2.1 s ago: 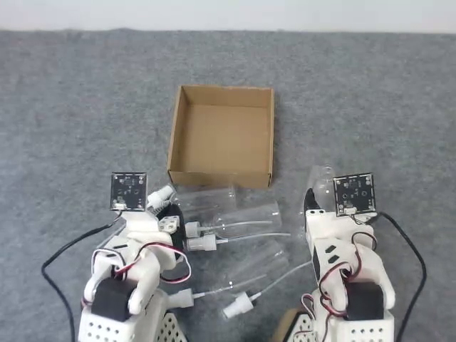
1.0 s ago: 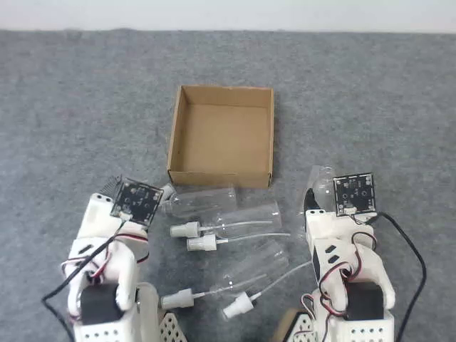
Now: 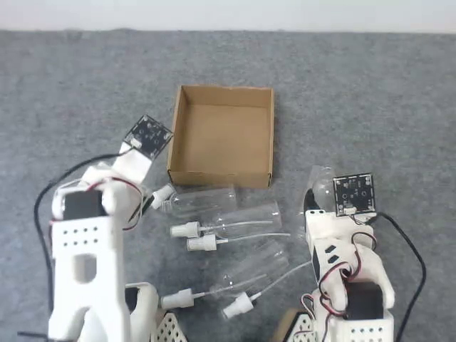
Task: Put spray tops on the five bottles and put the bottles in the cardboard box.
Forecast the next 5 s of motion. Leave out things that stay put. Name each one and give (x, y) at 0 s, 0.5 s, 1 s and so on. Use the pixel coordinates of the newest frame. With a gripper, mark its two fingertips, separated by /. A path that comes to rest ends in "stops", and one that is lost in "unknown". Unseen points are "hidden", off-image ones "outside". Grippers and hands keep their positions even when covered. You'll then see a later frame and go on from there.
white spray top: (142, 210) (142, 210) (139, 214) (136, 217) (133, 221) (132, 221) (131, 220) (132, 222) (131, 225) (129, 218) (127, 211)
clear plastic bottle: (201, 202) (201, 202) (203, 203) (205, 203) (207, 203) (209, 203) (210, 204) stops
left gripper: (135, 185)/(153, 197) (141, 184)/(157, 195) (142, 187)/(159, 199) (143, 190)/(161, 203) (145, 192)/(162, 207) (145, 193)/(163, 208) (145, 194)/(164, 209) (148, 200)/(160, 209) (149, 205)/(157, 212) (149, 199)/(157, 205) (148, 192)/(158, 198)

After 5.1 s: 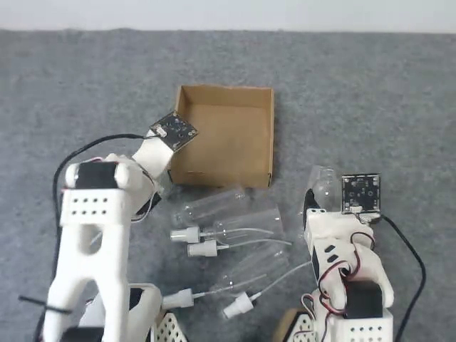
white spray top: (127, 209) (128, 209) (133, 198) (131, 178) (130, 168) (133, 148) (133, 140) (168, 148) (171, 147) (167, 141) (149, 137)
clear plastic bottle: (326, 199) (327, 198) (328, 197) (328, 197) (326, 194) (317, 192) (301, 190) (282, 199) (281, 200) (268, 199) (255, 195)
clear plastic bottle: (244, 227) (244, 227) (244, 227) (244, 227) (244, 227) (243, 227) (241, 227) (235, 229) (235, 229) (232, 229) (228, 230)
white spray top: (212, 233) (212, 233) (212, 233) (212, 233) (212, 233) (212, 234) (211, 236) (209, 238) (209, 238) (205, 239) (198, 242)
left gripper: (148, 191)/(158, 197) (138, 176)/(149, 177) (120, 159)/(136, 157) (109, 148)/(128, 142) (98, 145)/(119, 135) (93, 138)/(111, 123) (90, 134)/(105, 116) (128, 135)/(144, 119) (133, 133)/(149, 118) (127, 131)/(143, 115) (107, 131)/(120, 113)
right gripper: (310, 188)/(343, 190) (310, 186)/(345, 190) (311, 184)/(347, 190) (311, 184)/(347, 190) (310, 178)/(345, 184) (299, 176)/(333, 179) (281, 177)/(316, 176) (260, 191)/(292, 180) (259, 194)/(290, 177) (245, 195)/(274, 178) (228, 191)/(257, 169)

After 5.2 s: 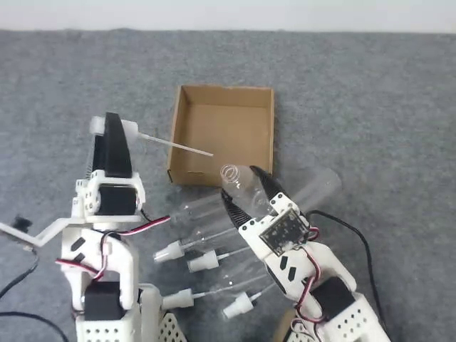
white spray top: (142, 135) (142, 144) (160, 150) (159, 149) (158, 148) (179, 151) (188, 156) (195, 159) (210, 167) (227, 180) (228, 183)
left gripper: (99, 130)/(111, 113) (97, 138)/(109, 119) (118, 139)/(133, 121) (117, 138)/(131, 120) (117, 138)/(130, 120) (138, 137)/(155, 122) (149, 139)/(166, 125) (157, 141)/(175, 129) (177, 147)/(196, 137) (199, 156)/(220, 150) (202, 162)/(224, 159)

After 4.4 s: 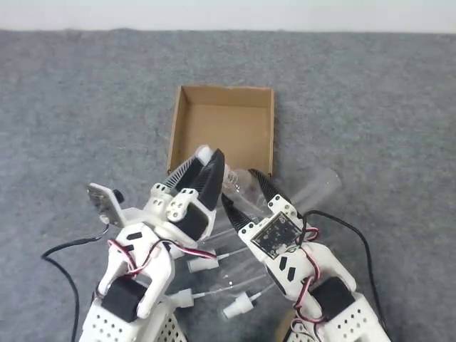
white spray top: (227, 180) (227, 182) (231, 185) (234, 185) (235, 186) (235, 183) (236, 181) (246, 185) (247, 186) (259, 181) (260, 182)
clear plastic bottle: (249, 197) (249, 199) (250, 199) (250, 199) (250, 198) (249, 196) (249, 193) (250, 191) (248, 186) (259, 182) (259, 184)
left gripper: (198, 155)/(219, 149) (200, 159)/(222, 156) (205, 171)/(231, 169) (194, 168)/(226, 168) (171, 158)/(201, 151) (178, 157)/(208, 151) (186, 156)/(215, 150) (199, 159)/(228, 158) (183, 161)/(214, 157) (154, 162)/(187, 160) (145, 157)/(170, 157)
right gripper: (221, 193)/(249, 169) (222, 197)/(249, 172) (223, 197)/(250, 172) (223, 197)/(250, 172) (223, 196)/(250, 171) (223, 191)/(251, 168) (222, 187)/(251, 165) (225, 189)/(254, 165) (226, 188)/(254, 166) (239, 182)/(269, 164) (240, 185)/(269, 166)

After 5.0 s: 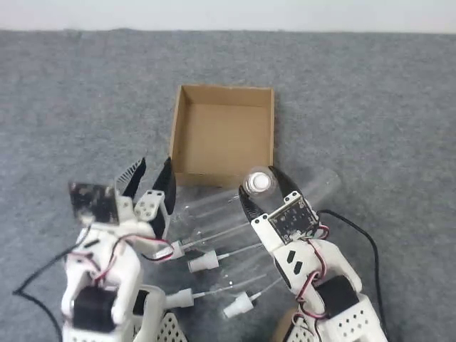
white spray top: (260, 182) (260, 182) (260, 183) (261, 184) (264, 184) (270, 182) (274, 182) (274, 181) (274, 181) (276, 179) (281, 167)
clear plastic bottle: (259, 184) (259, 184) (259, 184) (260, 185) (263, 185) (271, 185) (276, 188) (276, 188) (276, 188) (277, 186) (278, 169)
cardboard box: (222, 136) (222, 136) (222, 136) (222, 136) (220, 136) (216, 135) (217, 139) (218, 144) (216, 147) stops
left gripper: (145, 157)/(170, 157) (141, 152)/(175, 152) (144, 155)/(178, 155) (149, 157)/(180, 158) (154, 159)/(180, 160) (161, 160)/(181, 161) (164, 163)/(183, 165) (170, 170)/(190, 174) (165, 174)/(191, 180) (157, 170)/(183, 172) (151, 167)/(177, 168)
right gripper: (240, 185)/(269, 166) (240, 185)/(269, 166) (240, 186)/(269, 166) (240, 186)/(269, 166) (243, 185)/(272, 166) (250, 183)/(280, 166) (255, 183)/(285, 167) (256, 183)/(286, 167) (255, 183)/(285, 167) (255, 180)/(287, 165) (256, 167)/(291, 152)

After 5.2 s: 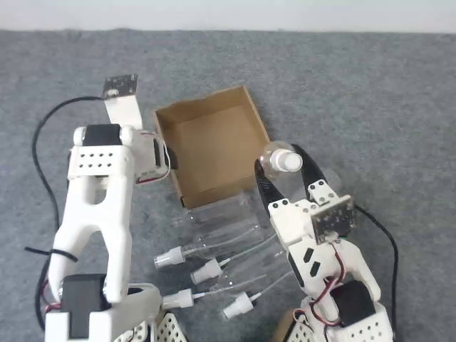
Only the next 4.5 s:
white spray top: (284, 160) (262, 141) (237, 124) (199, 112) (177, 102) (170, 103) (169, 105) (172, 101) stops
clear plastic bottle: (278, 159) (257, 141) (233, 127) (200, 123) (181, 117) (176, 117) stops
left gripper: (150, 167)/(177, 167) (129, 153)/(155, 148) (103, 145)/(126, 134) (66, 153)/(84, 138) (65, 152)/(84, 137) stops
right gripper: (257, 159)/(293, 144) (236, 143)/(272, 126) (212, 129)/(247, 110) (178, 120)/(212, 102) (158, 111)/(191, 98) (154, 111)/(187, 99) (154, 115)/(188, 101) (157, 119)/(195, 103) (164, 129)/(202, 109) (168, 131)/(206, 110)

